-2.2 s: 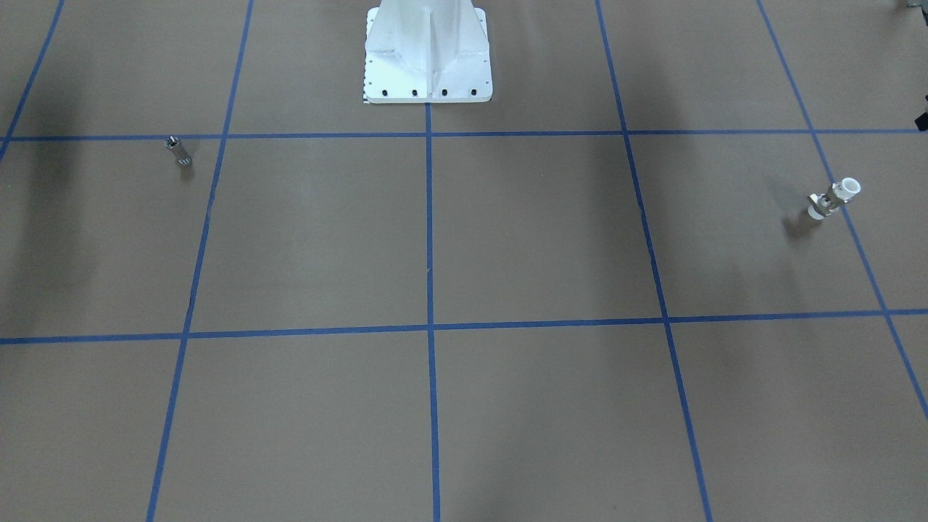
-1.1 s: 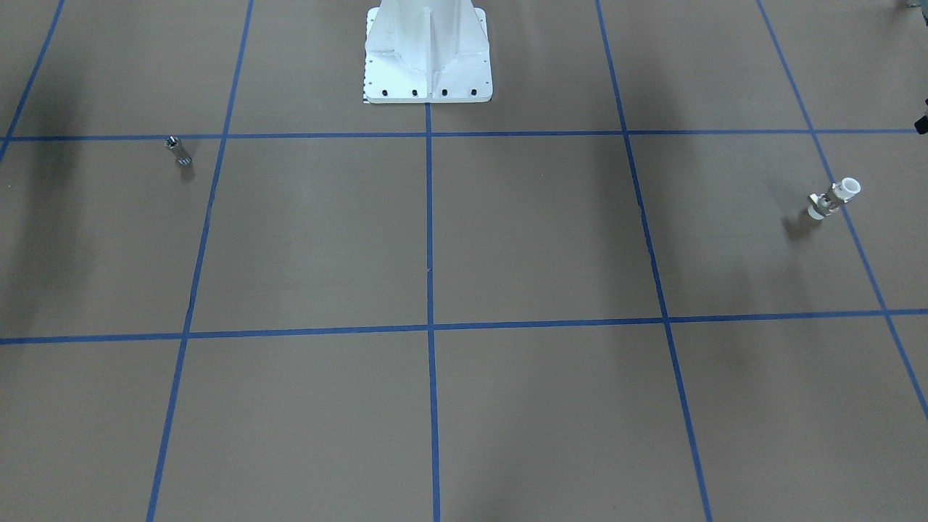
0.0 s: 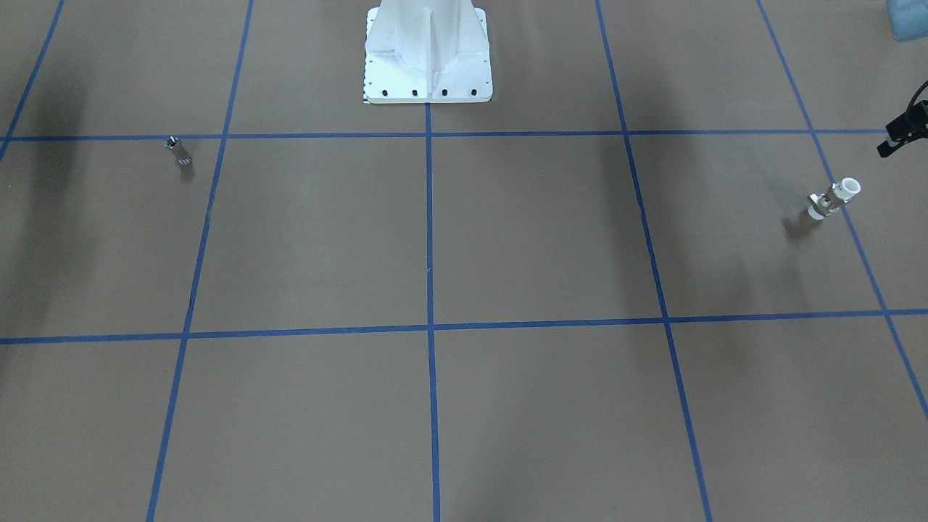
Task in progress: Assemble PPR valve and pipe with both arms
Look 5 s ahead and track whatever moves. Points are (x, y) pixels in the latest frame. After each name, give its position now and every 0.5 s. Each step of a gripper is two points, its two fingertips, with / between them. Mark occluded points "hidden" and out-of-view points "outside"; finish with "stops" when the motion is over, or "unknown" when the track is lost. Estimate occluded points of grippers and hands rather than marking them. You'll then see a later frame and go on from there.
white PPR valve: (832, 199) (832, 199) (832, 199) (832, 199) (832, 199) (832, 199) (812, 199) (715, 201) (579, 211) (481, 226) (430, 238)
robot's left gripper: outside/(883, 154) (908, 173)/(858, 170) (885, 181)/(836, 178) (879, 191)/(833, 186) (874, 194)/(834, 189) (859, 195)/(841, 193) (848, 191)/(830, 191) (747, 193)/(728, 194) (567, 195)/(547, 199) (468, 213)/(450, 221) (435, 229)/(418, 239)

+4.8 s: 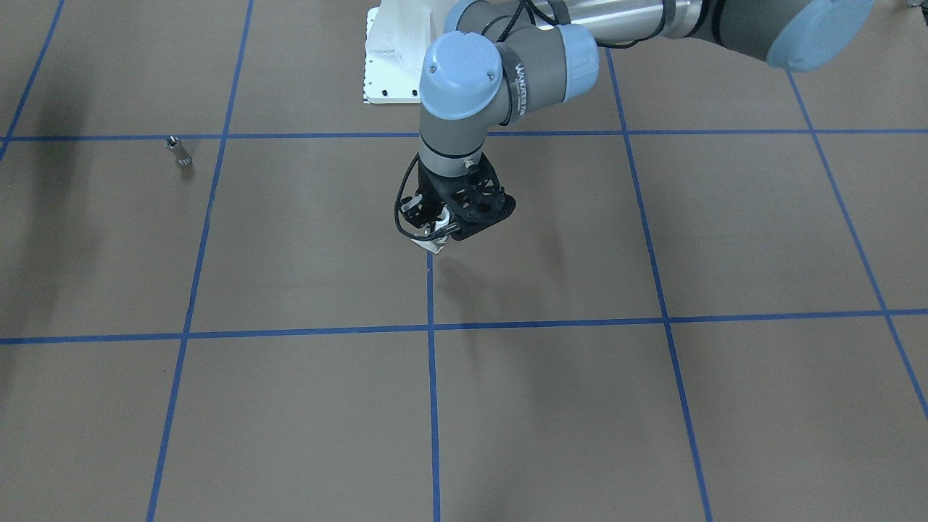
white PPR valve: (432, 233) (429, 243) (426, 252) (423, 259) stops
robot's left gripper: (445, 220)/(427, 229) (430, 235)/(414, 247) (434, 241)/(417, 253) (436, 243)/(420, 254) (438, 243)/(421, 255) (439, 244)/(423, 256) (439, 245)/(423, 257) (440, 246)/(423, 257) (448, 239)/(414, 261) (462, 217)/(417, 243) (536, 184)/(488, 198)
robot's right gripper: outside outside outside outside outside outside outside outside outside outside (101, 190)/(50, 198)

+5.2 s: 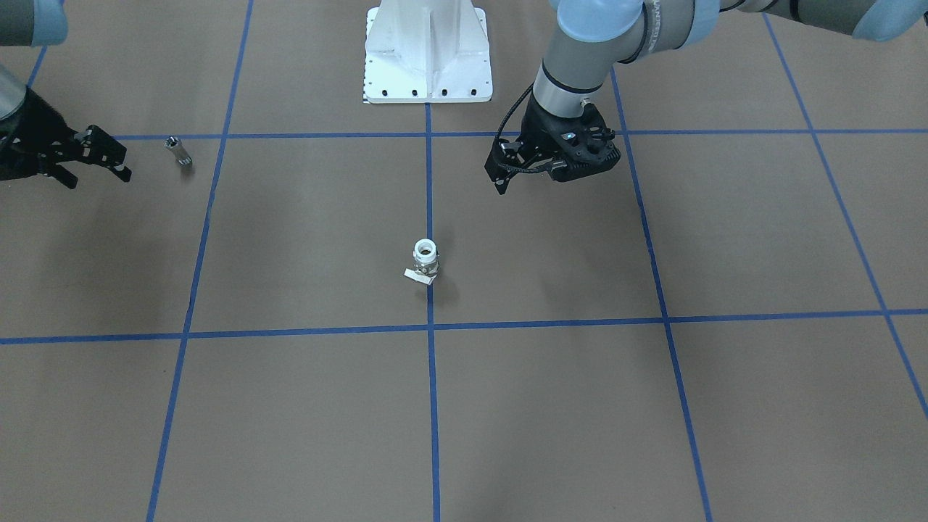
small metal pipe fitting: (178, 151) (178, 151) (178, 151) (178, 151) (178, 151) (178, 151) (178, 151) (182, 154) (188, 159) (256, 182) (334, 208)
robot's left gripper: (549, 178)/(501, 190) (576, 175)/(526, 182) (577, 175)/(527, 182) (577, 176)/(528, 183) (577, 176)/(528, 184) (578, 176)/(528, 184) (577, 176)/(528, 184) (577, 176)/(528, 184) (601, 173)/(551, 178) (670, 184)/(618, 187) (722, 194)/(671, 193)
robot's right gripper: (131, 177)/(82, 183) (189, 142)/(142, 150) (197, 135)/(152, 146) (193, 137)/(152, 147) (193, 138)/(155, 146) (195, 139)/(160, 147) (187, 143)/(172, 146) (187, 141)/(173, 145) (208, 158)/(194, 162) (293, 183)/(276, 184) (389, 207)/(373, 204)

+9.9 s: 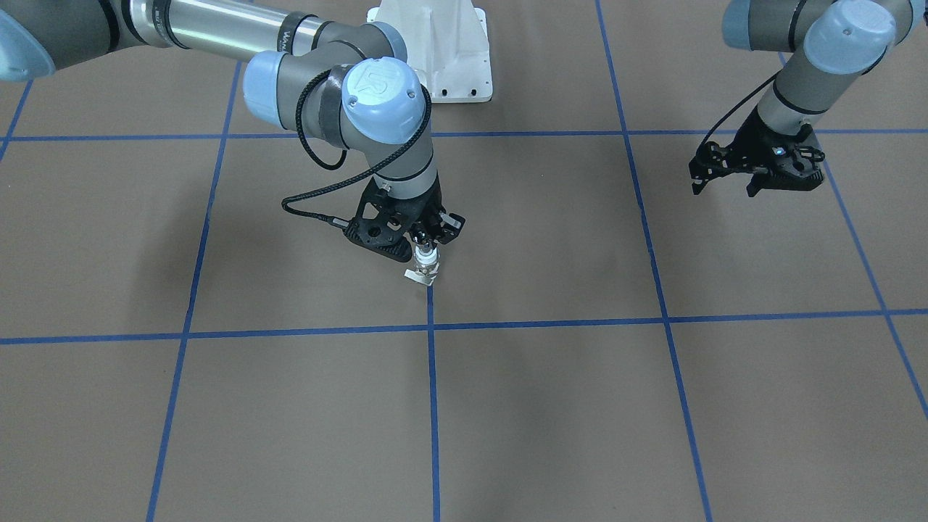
robot's left gripper: (747, 194)/(697, 191) (747, 194)/(697, 191) (747, 194)/(696, 191) (754, 192)/(704, 189) (795, 194)/(743, 188) (909, 198)/(852, 191) outside/(923, 176) outside stops
robot's right gripper: (435, 241)/(420, 235) (439, 243)/(413, 233) (448, 243)/(398, 224) (364, 224)/(313, 211) (211, 220)/(157, 218) (36, 209)/outside outside outside outside outside outside

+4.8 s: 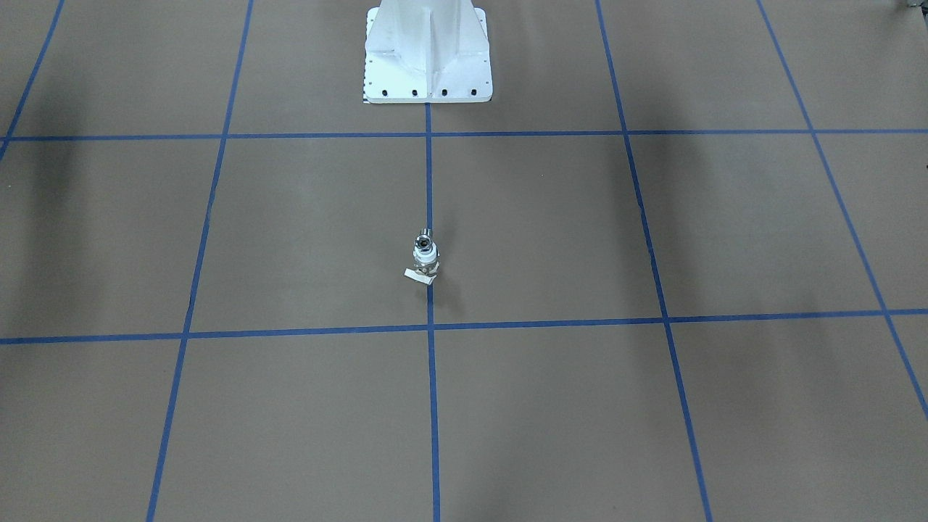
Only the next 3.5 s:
robot's left gripper: outside outside outside outside outside/(927, 137) stops

